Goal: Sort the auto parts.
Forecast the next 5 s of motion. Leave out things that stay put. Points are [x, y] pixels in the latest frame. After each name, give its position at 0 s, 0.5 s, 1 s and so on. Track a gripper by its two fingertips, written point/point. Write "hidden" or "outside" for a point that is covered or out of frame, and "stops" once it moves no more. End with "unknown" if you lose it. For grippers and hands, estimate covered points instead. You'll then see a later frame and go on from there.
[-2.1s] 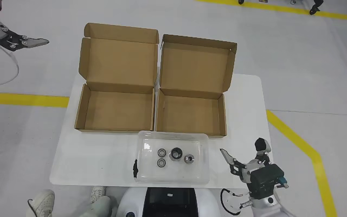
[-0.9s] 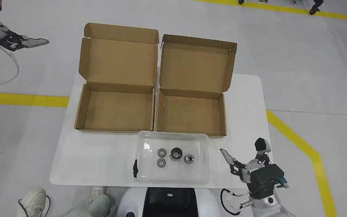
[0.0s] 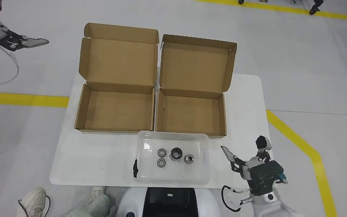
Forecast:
large dark metal cylinder: [176, 154] [176, 154] [176, 154] [176, 154] [176, 154] [176, 154] [176, 154] [176, 154] hidden [173, 152] [168, 148]
robot's right gripper: [220, 149]/[260, 135] [198, 147]/[230, 129] [187, 148]/[215, 127] [184, 150]/[211, 127] [169, 166]/[186, 133] [169, 163]/[177, 144] [167, 171]/[178, 145] [169, 168]/[179, 145] [170, 163]/[178, 147] [168, 159]/[172, 149] [164, 158]/[167, 146]

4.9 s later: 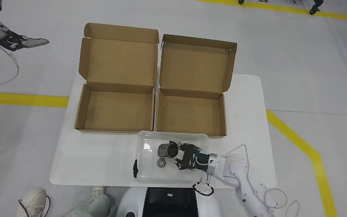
large dark metal cylinder: [168, 150] [172, 137] [176, 124] [180, 111] [177, 108] [175, 106] [173, 110] [175, 112] stops
robot's right gripper: [164, 159]/[168, 147] [173, 144]/[177, 130] [181, 132]/[187, 115] [175, 126]/[182, 106] [169, 119]/[177, 99] [168, 114]/[175, 100] [165, 117]/[172, 108] [169, 117]/[176, 109] [168, 114]/[175, 107] [168, 115]/[175, 109] [166, 116]/[175, 108]

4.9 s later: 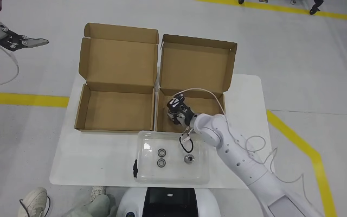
robot's right gripper: [166, 116]/[175, 108] [168, 116]/[177, 108] [160, 122]/[170, 109] [155, 145]/[164, 127] [154, 148]/[162, 130] [154, 148]/[163, 130] [166, 164]/[174, 143] [178, 169]/[187, 149] [181, 171]/[191, 151] [183, 169]/[191, 152] [184, 162]/[187, 157]

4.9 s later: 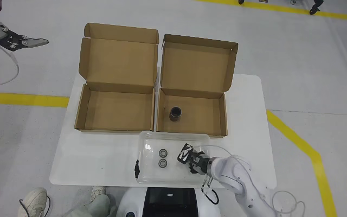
small silver metal cylinder: hidden hidden [169, 142] [167, 135] [164, 125] [161, 114] [162, 104] [171, 104] [183, 108] [189, 112] [190, 115]
robot's right gripper: [184, 165]/[188, 156] [180, 156]/[183, 152] [169, 147]/[171, 142] [162, 143]/[164, 137] [159, 132]/[162, 124] [159, 124]/[162, 114] [158, 112]/[161, 102] [166, 111]/[170, 104] [180, 110]/[184, 106] [183, 114]/[187, 111] [186, 116]/[190, 114]

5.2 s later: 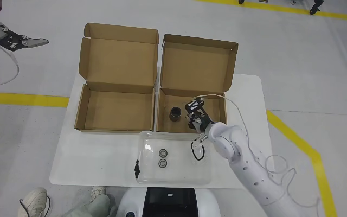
robot's right gripper: [186, 117]/[189, 114] [183, 115]/[187, 113] [181, 117]/[191, 111] [180, 116]/[191, 108] [165, 139]/[174, 125] [157, 156]/[165, 140] [157, 156]/[165, 140] [155, 161]/[162, 147] stops

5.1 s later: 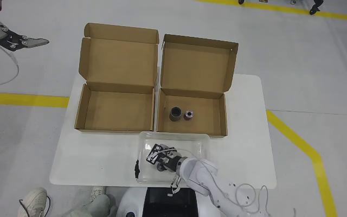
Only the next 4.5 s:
small ball bearing: hidden hidden hidden hidden [152, 150] [152, 133] [143, 121] [133, 109] [133, 107] [136, 108]
robot's right gripper: [154, 161]/[161, 148] [157, 161]/[165, 148] [159, 156]/[162, 152] [154, 155]/[156, 151] [148, 156]/[150, 151] [149, 139]/[151, 134] [140, 126]/[142, 120] [127, 119]/[129, 111] [128, 112]/[131, 104] [130, 115]/[133, 108]

